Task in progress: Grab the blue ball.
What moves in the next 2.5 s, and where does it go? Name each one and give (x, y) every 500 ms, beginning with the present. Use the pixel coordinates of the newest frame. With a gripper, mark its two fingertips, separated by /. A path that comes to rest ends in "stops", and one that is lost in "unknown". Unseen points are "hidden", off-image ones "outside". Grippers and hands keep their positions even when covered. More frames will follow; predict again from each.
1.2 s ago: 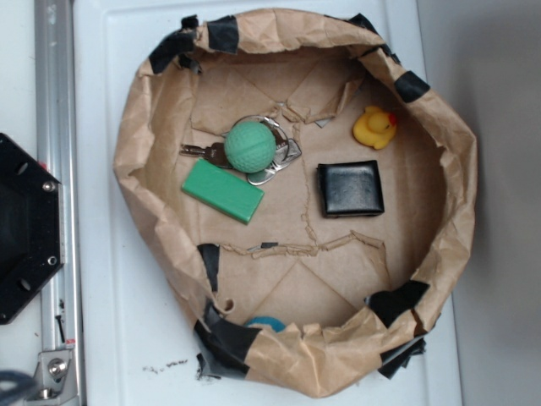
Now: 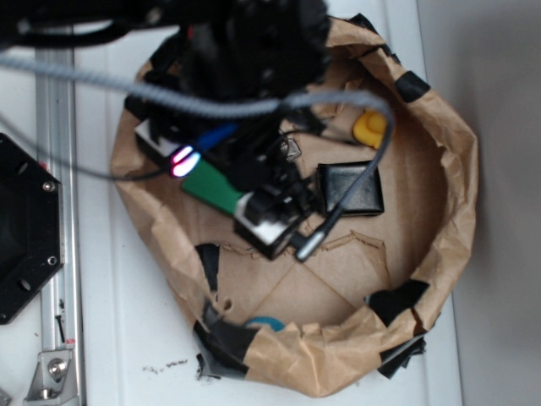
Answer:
blue ball: (265, 339) (265, 339) (265, 339) (270, 346) (265, 344) (239, 323)
robot gripper: (173, 171)/(248, 223) (198, 226)/(264, 269) (223, 282)/(281, 315) (234, 323)/(287, 336) (245, 337)/(283, 343) (224, 323)/(260, 335)

